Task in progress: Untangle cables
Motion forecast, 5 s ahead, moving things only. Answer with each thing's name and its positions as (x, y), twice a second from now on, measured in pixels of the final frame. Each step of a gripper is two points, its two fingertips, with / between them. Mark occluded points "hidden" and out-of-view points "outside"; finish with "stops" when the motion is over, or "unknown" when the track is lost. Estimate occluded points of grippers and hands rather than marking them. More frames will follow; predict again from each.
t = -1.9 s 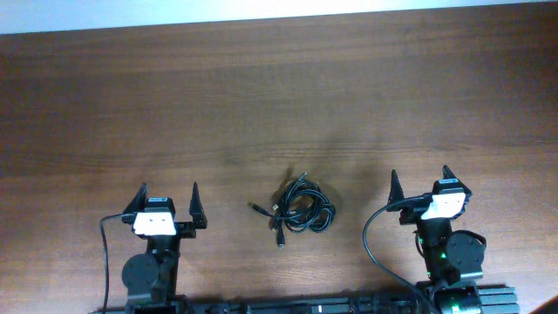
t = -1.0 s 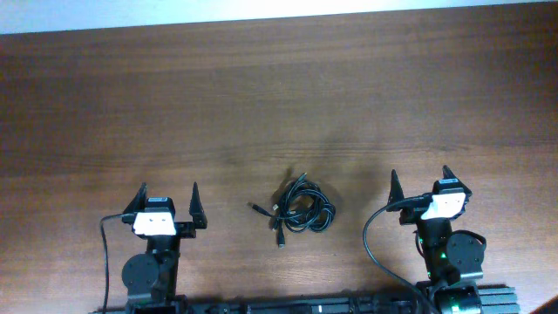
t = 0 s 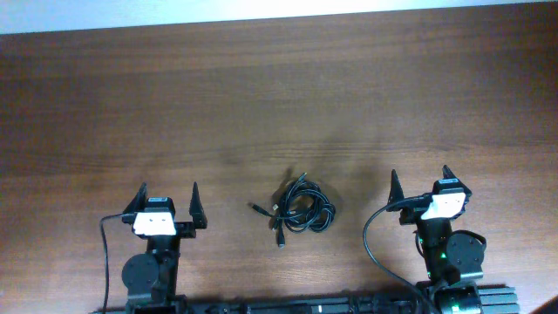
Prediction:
robot's left gripper: (147, 183)/(194, 183) (147, 183)/(194, 183) (147, 183)/(194, 183) (147, 183)/(194, 183) (147, 184)/(195, 183) (141, 192)/(190, 189) (174, 164)/(217, 171) (234, 169)/(268, 188) (240, 174)/(273, 195) (238, 183)/(271, 204) (262, 189)/(293, 208)

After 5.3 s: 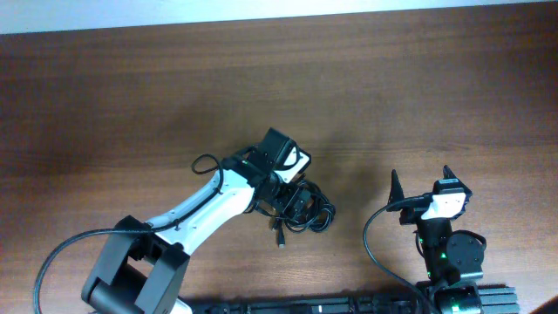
black cable bundle: (303, 208) (303, 210) (303, 209) (303, 192) (307, 160) (317, 154) (328, 178) (333, 192) (329, 177) (325, 162) (321, 148)
robot's left gripper: (272, 181)/(303, 204) (271, 186)/(302, 209) (282, 192)/(294, 201) (285, 158)/(286, 159) (284, 137)/(285, 138) (293, 128)/(294, 129) (315, 154)/(316, 156) (334, 175)/(334, 177) (345, 205)/(345, 207) (314, 155)/(315, 157) (290, 134)/(291, 135)
robot's right gripper: (395, 172)/(441, 167) (395, 172)/(441, 167) (395, 172)/(441, 167) (395, 172)/(441, 167) (395, 165)/(444, 156) (380, 193)/(424, 169) (361, 198)/(382, 172) (361, 195)/(384, 168) (366, 171)/(393, 151) (370, 168)/(405, 150) (359, 178)/(390, 153)

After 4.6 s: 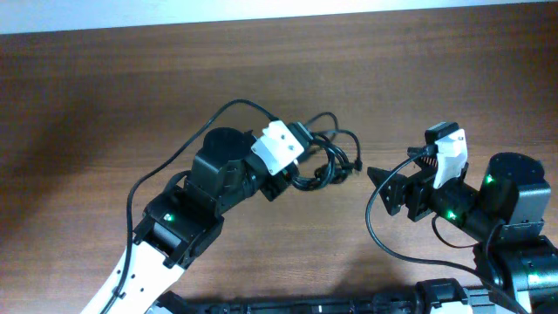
black cable bundle: (324, 159) (320, 145) (333, 151) (345, 157) (356, 158) (364, 132) (370, 117) (366, 123) (360, 127) (338, 136) (333, 160)
robot's left gripper: (301, 143)/(302, 144) (292, 131)/(293, 133) (323, 142)/(324, 143) (328, 154)/(329, 155) (333, 129)/(345, 154) (275, 116)/(313, 127) (307, 138)/(331, 132) (328, 132)/(344, 123) (336, 123)/(337, 122) (318, 123)/(320, 125) (321, 146)/(322, 148)
robot's right gripper: (370, 169)/(405, 151) (354, 183)/(380, 151) (346, 183)/(363, 150) (345, 180)/(362, 148) (353, 168)/(354, 167) (363, 136)/(364, 136) (367, 121)/(368, 120) (360, 131)/(360, 131) (356, 136)/(360, 131) (353, 163)/(361, 158) (368, 167)/(378, 159)

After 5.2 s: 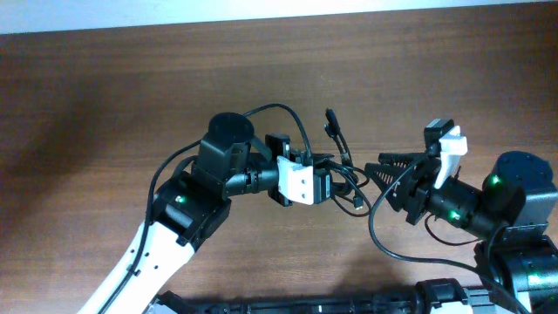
black cable bundle: (338, 173) (344, 155) (350, 138) (360, 139) (363, 149) (360, 146) (343, 127) (319, 108) (347, 132) (343, 134) (318, 122)
robot's left gripper: (331, 160)/(332, 163) (341, 153)/(341, 155) (302, 104)/(304, 106) (332, 128)/(334, 129) (341, 137)/(342, 138) (334, 130)/(336, 131) (313, 115)/(314, 114) (287, 104)/(289, 104) (321, 123)/(323, 124) (339, 137)/(341, 138) (311, 118)/(313, 119)
robot's right gripper: (367, 166)/(378, 158) (363, 175)/(363, 175) (360, 178)/(380, 160) (362, 173)/(383, 156) (367, 168)/(377, 158) (369, 165)/(369, 164) (366, 171)/(366, 171) (365, 170)/(389, 157) (370, 162)/(400, 150) (376, 153)/(408, 150) (397, 155)/(434, 162)

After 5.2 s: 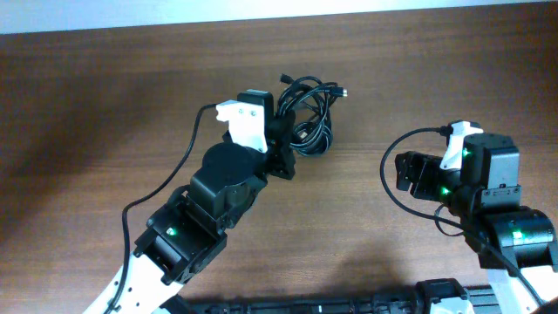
black cable bundle: (309, 117) (325, 122) (353, 133) (358, 137) (342, 128) (324, 135) (335, 164) (347, 178) (350, 181) (345, 184) (340, 183)
robot's left gripper: (289, 112)/(292, 113) (304, 114)/(306, 115) (332, 127)/(334, 128) (336, 130)/(338, 131) (323, 120)/(325, 121) (304, 120)/(306, 121) (329, 169)/(329, 172) (343, 181)/(343, 184) (339, 153)/(344, 197) (301, 136)/(326, 187) (312, 163)/(321, 187)
robot's right gripper: (398, 158)/(436, 165) (370, 171)/(403, 157) (357, 180)/(380, 156) (367, 168)/(368, 167) (366, 168)/(366, 167) (360, 178)/(378, 160) (353, 191)/(374, 159) (357, 192)/(360, 183) (365, 177)/(365, 176) (362, 177)/(362, 177) (357, 186)/(357, 186)

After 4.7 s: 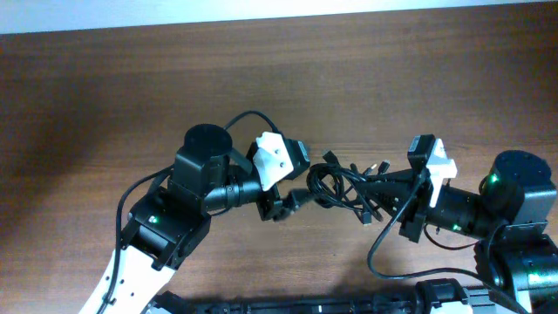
black cable bundle: (343, 186) (339, 181) (333, 171) (328, 158) (320, 142) (297, 129) (321, 167) (344, 201) (342, 203) (338, 208) (334, 213)
robot's left gripper: (310, 154)/(324, 190) (317, 176)/(317, 176) (309, 159)/(309, 160) (304, 135)/(304, 136) (282, 118)/(283, 118) (277, 112)/(278, 112) (313, 138)/(314, 138) (337, 178)/(337, 179) (334, 150)/(345, 212) (289, 117)/(315, 168) (238, 92)/(273, 131)
robot's right gripper: (360, 182)/(360, 182) (356, 186)/(356, 186) (358, 178)/(358, 178) (359, 179)/(359, 179) (359, 180)/(359, 179) (357, 186)/(360, 177) (355, 185)/(378, 155) (358, 182)/(368, 164) (362, 172)/(362, 172) (367, 161)/(367, 161) (356, 185)/(356, 185)

